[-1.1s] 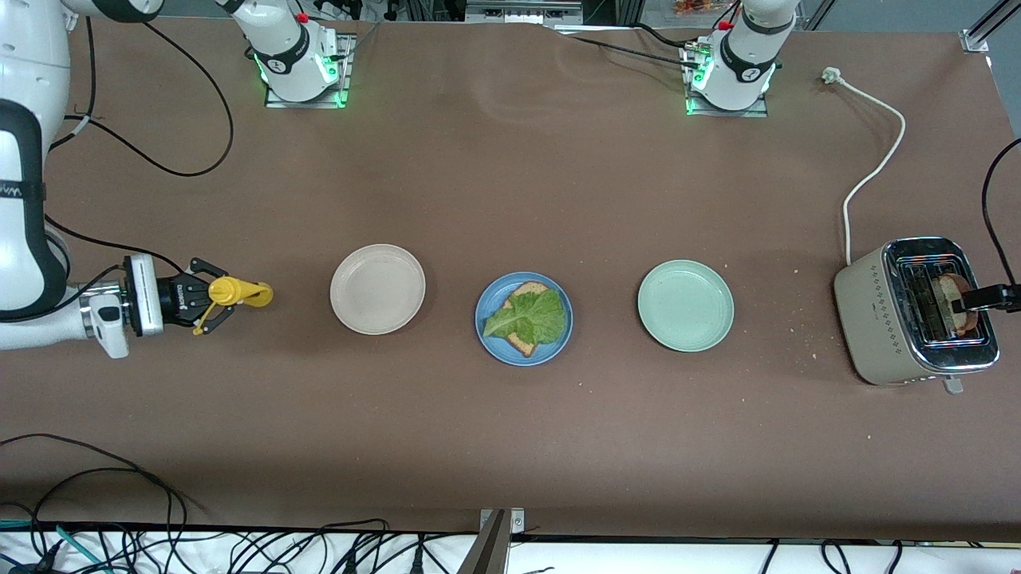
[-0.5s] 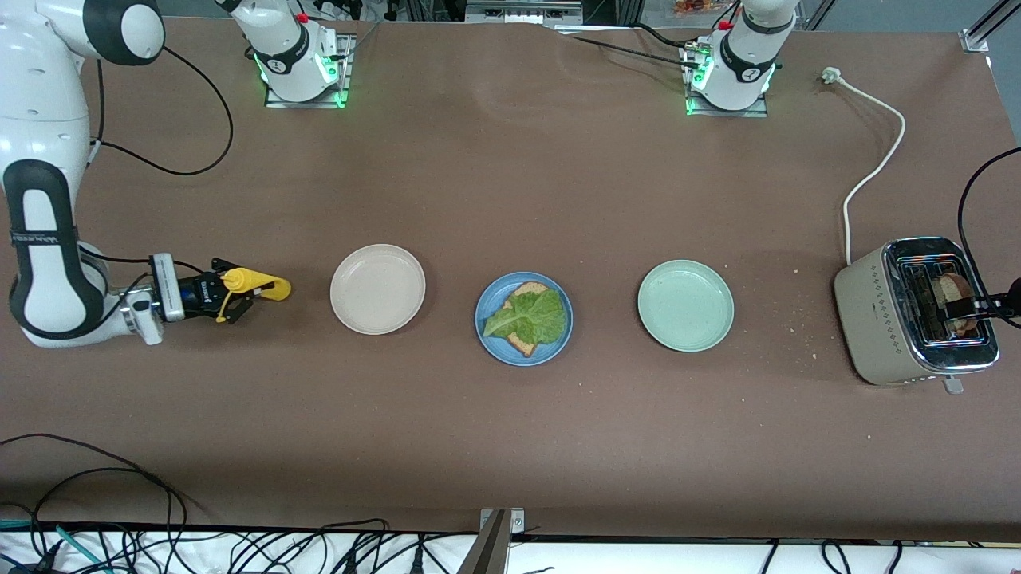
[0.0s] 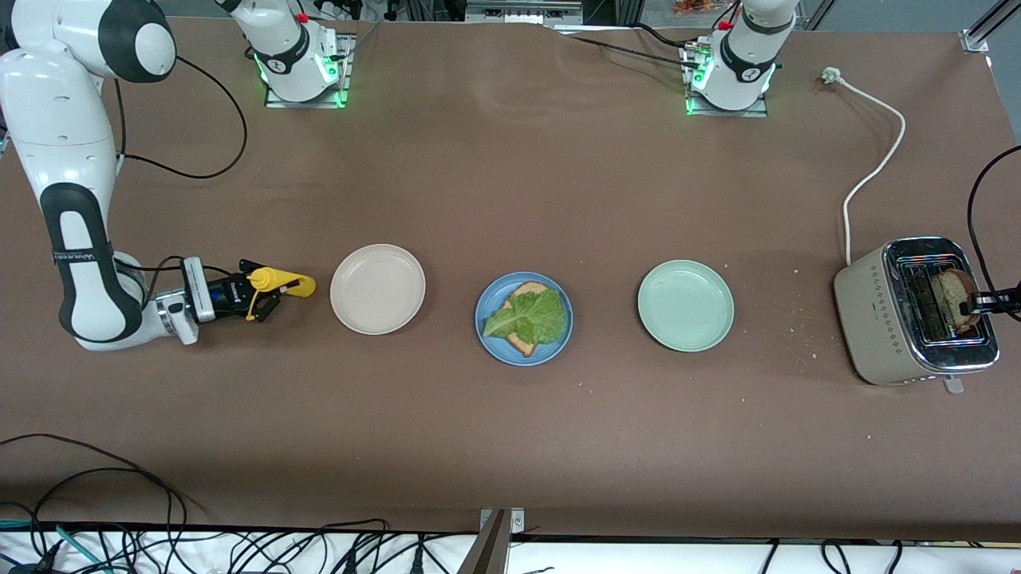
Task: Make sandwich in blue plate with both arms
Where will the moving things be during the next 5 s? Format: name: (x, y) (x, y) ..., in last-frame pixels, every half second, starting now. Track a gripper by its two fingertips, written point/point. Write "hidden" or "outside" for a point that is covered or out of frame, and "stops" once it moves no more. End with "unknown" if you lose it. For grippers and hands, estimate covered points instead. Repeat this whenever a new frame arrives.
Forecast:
toasted bread slice: (954, 300) (972, 282) (951, 255) (825, 254) (699, 254) (614, 267) (546, 290) (511, 295) (507, 298) (509, 303) (514, 306)
robot's left gripper: (965, 309)/(972, 309) (1000, 287)/(1006, 287) (986, 254)/(992, 254) (853, 247)/(857, 246) (719, 256)/(723, 255) (622, 269)/(626, 267) (561, 295)/(564, 293) (528, 290)/(531, 289) (521, 294)/(524, 293) (525, 298)/(528, 297) (535, 305)/(537, 303)
robot's right gripper: (297, 280)/(296, 276) (303, 291)/(300, 277) (276, 316)/(270, 274) (202, 323)/(201, 276) (150, 312)/(154, 266) (128, 285)/(145, 244) (100, 248)/(143, 225) (133, 196)/(186, 191) (105, 192)/(165, 189) (85, 196)/(147, 194) (83, 201)/(146, 199)

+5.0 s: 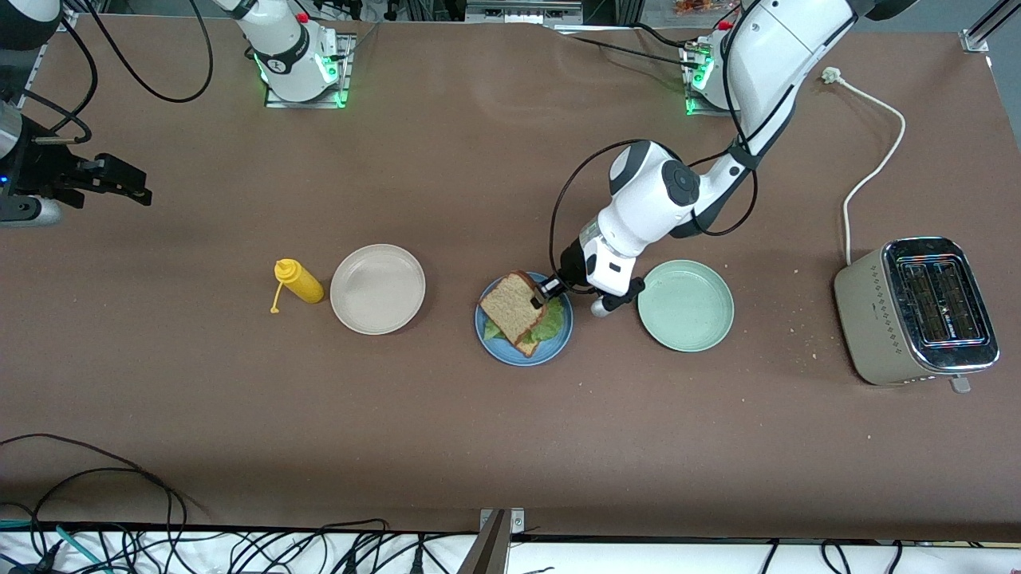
robot's left gripper: (533, 304)/(536, 302) (547, 307)/(551, 304) (540, 310)/(560, 297) (540, 313)/(567, 295) (544, 310)/(573, 291) (548, 306)/(580, 287) (600, 293)/(639, 276) (683, 281)/(730, 270) (760, 275)/(814, 270) (793, 278)/(853, 276) (808, 268)/(871, 272)
robot's right gripper: (84, 202)/(146, 200) (78, 192)/(142, 190) stops

